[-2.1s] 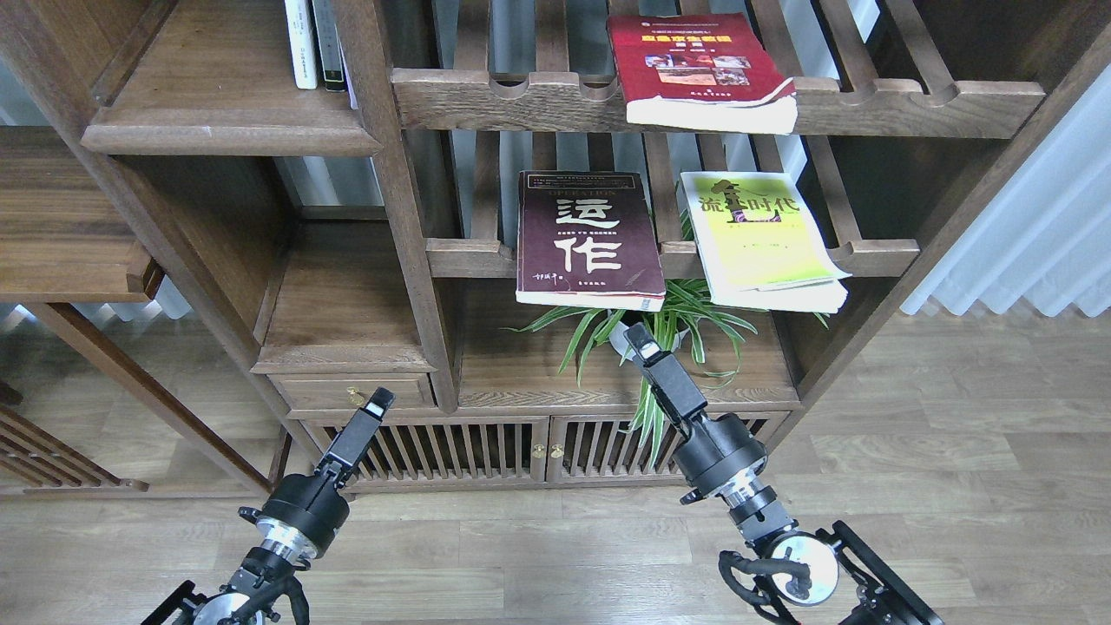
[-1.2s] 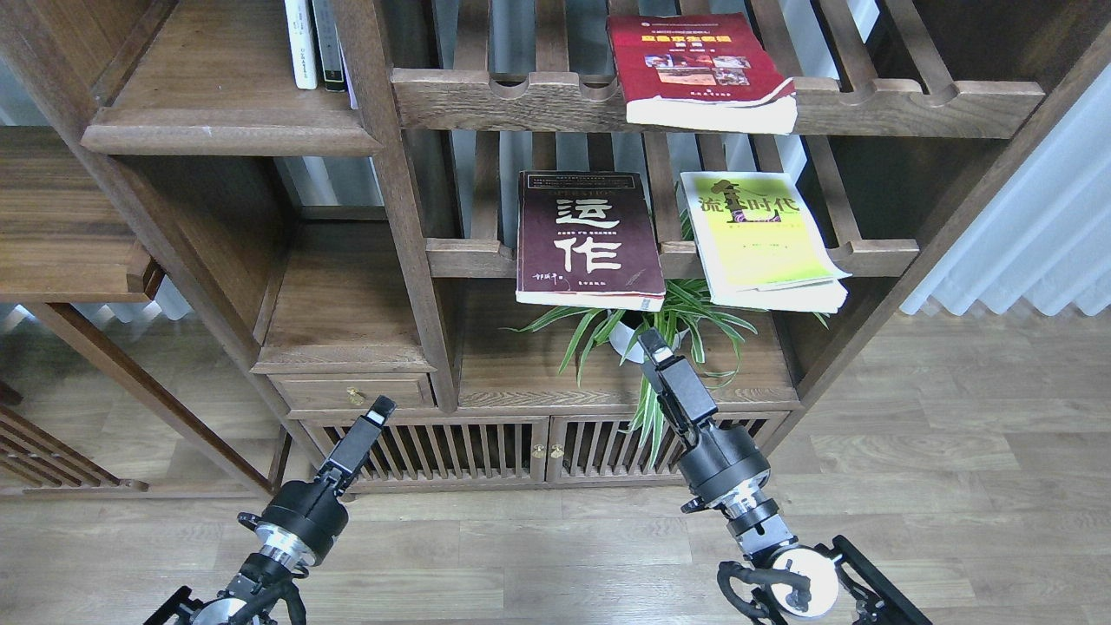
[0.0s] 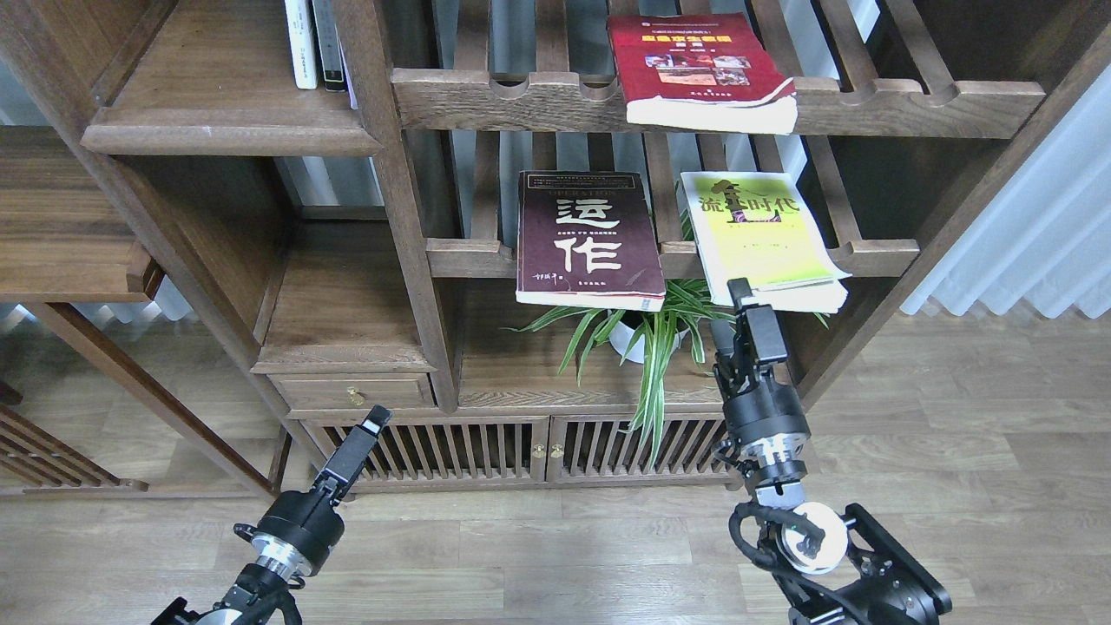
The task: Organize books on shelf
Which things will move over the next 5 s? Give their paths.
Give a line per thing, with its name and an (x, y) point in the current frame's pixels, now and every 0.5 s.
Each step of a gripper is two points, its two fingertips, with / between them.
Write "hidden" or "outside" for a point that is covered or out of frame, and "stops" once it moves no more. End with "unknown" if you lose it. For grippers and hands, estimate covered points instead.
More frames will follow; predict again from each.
yellow-green book: (759, 240) (759, 240) (759, 240) (759, 240) (764, 243) (786, 263) (804, 308) (761, 395) (659, 428) (586, 445) (518, 465)
robot's left gripper: (351, 405)/(411, 447) (349, 405)/(409, 446) (336, 400)/(398, 439) (329, 399)/(393, 435) (326, 398)/(390, 435) (328, 393)/(392, 430) (327, 397)/(391, 433) (335, 420)/(395, 458) (408, 455)/(458, 504) (454, 433)/(511, 477) (465, 459)/(518, 500)
robot's right gripper: (768, 293)/(694, 301) (777, 294)/(705, 301) (779, 268)/(728, 273) (784, 268)/(757, 269) (774, 262)/(771, 262) (788, 295)/(786, 295) (873, 351)/(871, 351) (899, 460)/(897, 460) (700, 449)/(697, 449) (613, 462)/(611, 463) (576, 469)/(574, 470)

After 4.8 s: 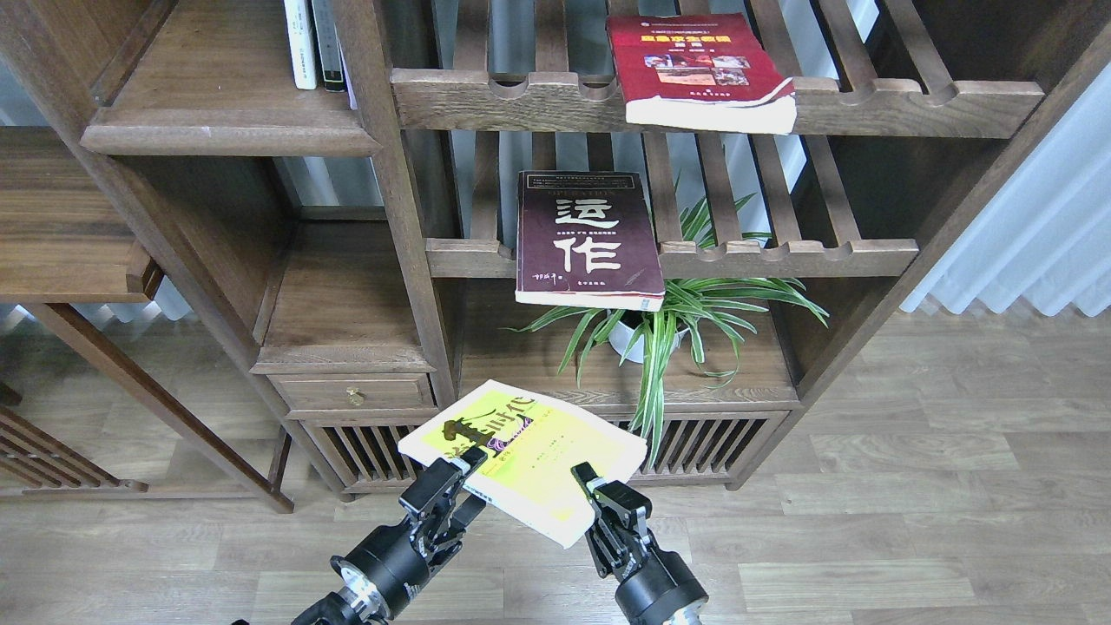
yellow-green book: (523, 460) (509, 474) (508, 469) (513, 462) (527, 428) (502, 459) (476, 472) (383, 425) (330, 359) (280, 290) (229, 220)
robot's left gripper: (466, 454)/(522, 498) (486, 463)/(509, 480) (498, 465)/(500, 467) (504, 458)/(506, 460) (474, 426)/(475, 427) (466, 449)/(468, 451) (430, 455)/(431, 457) (336, 424)/(337, 427) (269, 365)/(271, 367) (258, 373)/(261, 375) (179, 226)/(183, 227)
robot's right gripper: (578, 469)/(576, 470) (561, 486)/(559, 487) (566, 488)/(549, 496) (649, 477)/(587, 505) (684, 485)/(623, 510) (683, 478)/(623, 502) (674, 434)/(616, 469) (689, 434)/(628, 462) stops

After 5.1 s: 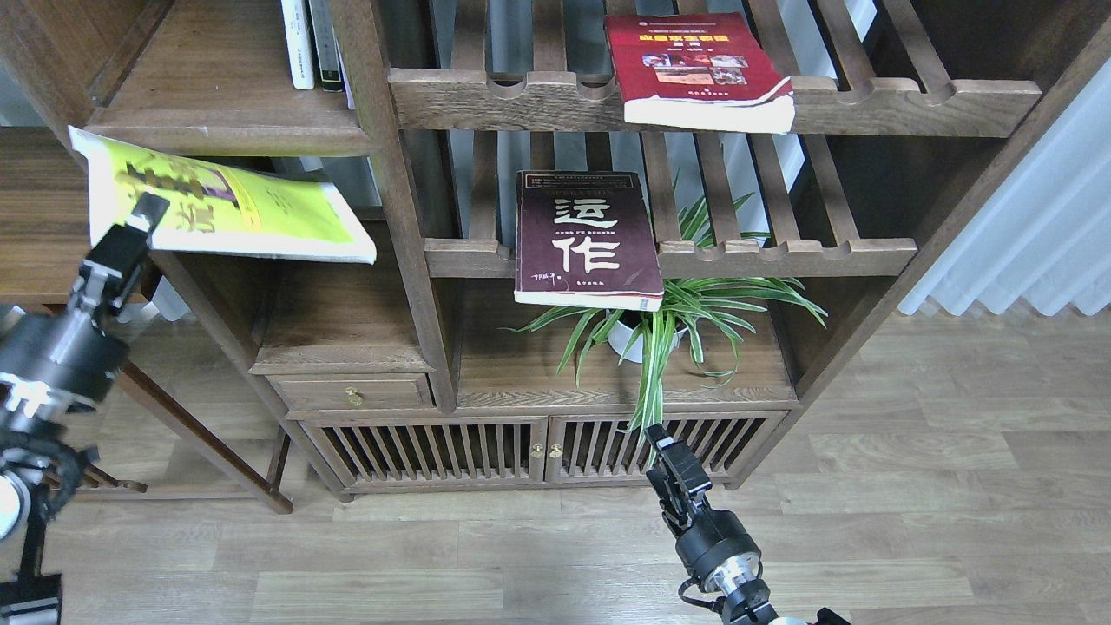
yellow-green book: (217, 203) (190, 127) (208, 54) (231, 7) (195, 9) (175, 11) (243, 15) (267, 25) (280, 28) (281, 33) (281, 40)
robot's left gripper: (171, 192)/(174, 193) (107, 9)/(111, 12) outside outside outside outside outside outside outside outside outside

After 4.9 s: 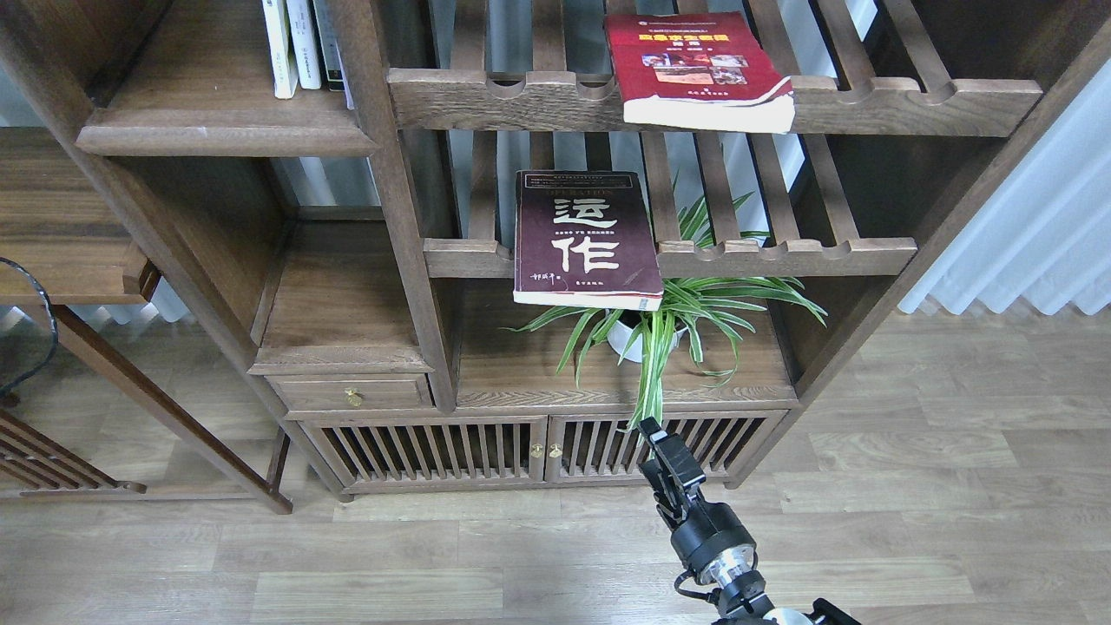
robot's left gripper: outside outside outside outside outside/(222, 52) (227, 151)/(312, 212) (221, 257)/(300, 306) (201, 364)/(275, 407) (192, 368)/(267, 410) (177, 365)/(255, 405) (145, 364)/(227, 402)
robot's right gripper: (677, 429)/(617, 456) (679, 413)/(617, 438) (666, 377)/(601, 403) (661, 363)/(596, 391) (652, 345)/(586, 376) (655, 309)/(588, 338) (654, 273)/(586, 301) (640, 309)/(579, 340) (638, 283)/(578, 310) (619, 273)/(572, 293) (602, 280)/(580, 289)

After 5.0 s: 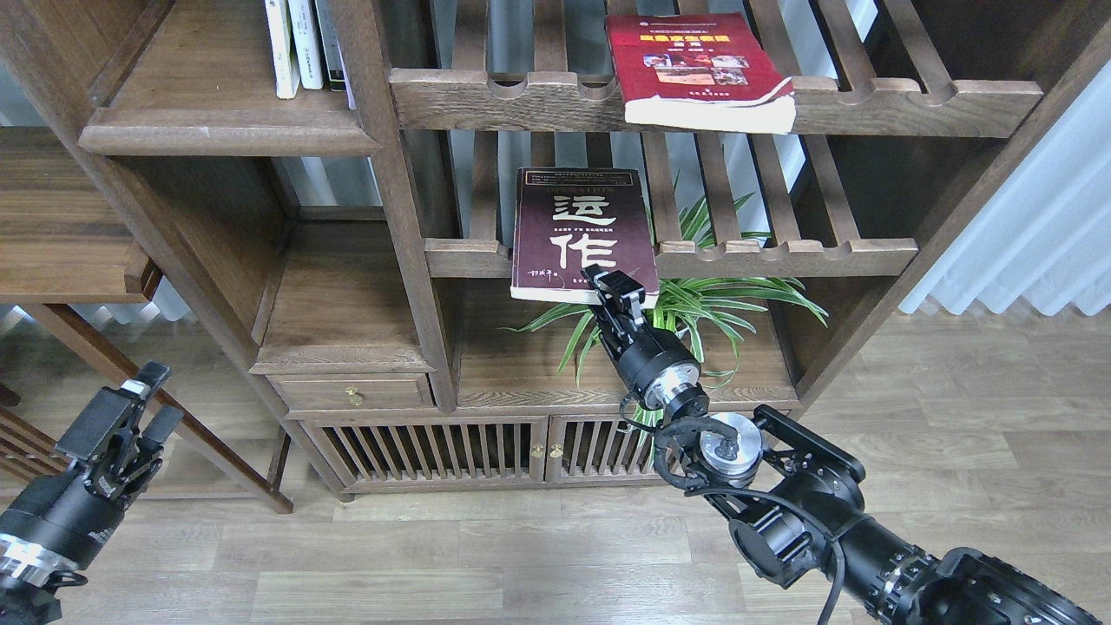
maroon book with white characters: (585, 234) (583, 222) (537, 302) (470, 416) (416, 499) (404, 519) (403, 519) (408, 526) (390, 529) (240, 446) (124, 321)
robot's left gripper: (145, 364)/(227, 402) (139, 367)/(222, 404) (183, 372)/(259, 408) (295, 419)/(353, 466) (320, 490)/(366, 548) (353, 496)/(392, 554) (372, 500)/(390, 523) (385, 490)/(387, 493) (375, 498)/(377, 501) (264, 435)/(266, 437) (74, 263)/(77, 267)
robot's right gripper: (602, 280)/(580, 288) (590, 254)/(586, 255) (551, 349)/(548, 350) (505, 457)/(503, 459) (443, 538)/(442, 540) (435, 562)/(433, 565) (433, 562)/(432, 564) (435, 567)/(432, 570) (494, 510)/(441, 581) (571, 448)/(519, 500) (573, 453)/(521, 505)

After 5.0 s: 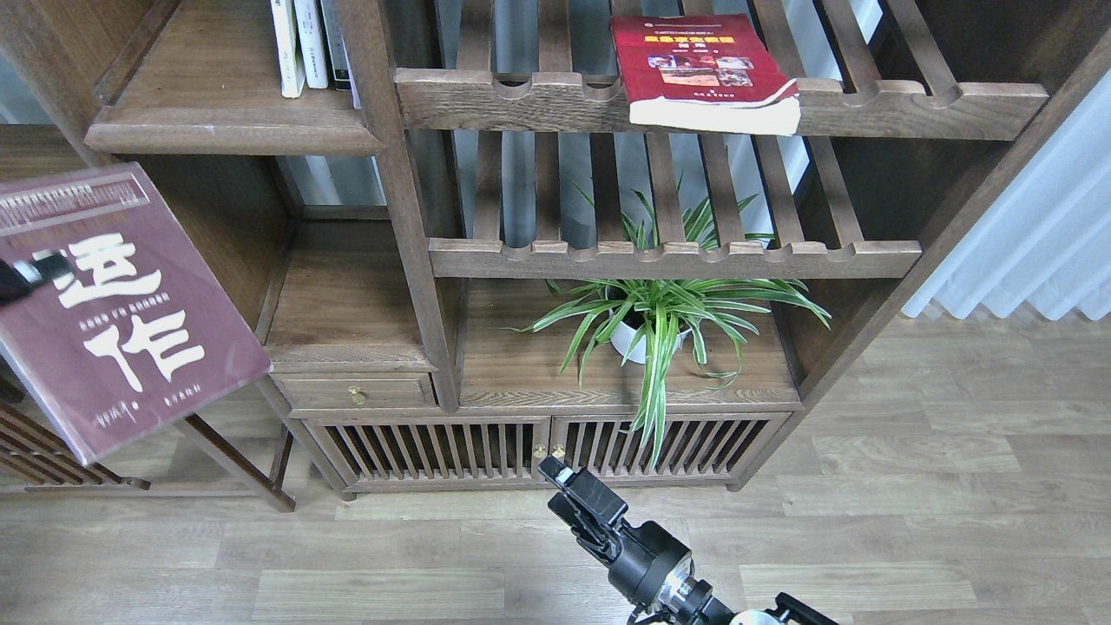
maroon book with white characters: (113, 309) (64, 137) (26, 13) (26, 7) (59, 3) hidden hidden hidden (222, 2) (233, 5) (238, 9)
robot's left gripper: (67, 250)/(70, 253) outside outside outside outside outside outside outside outside outside outside

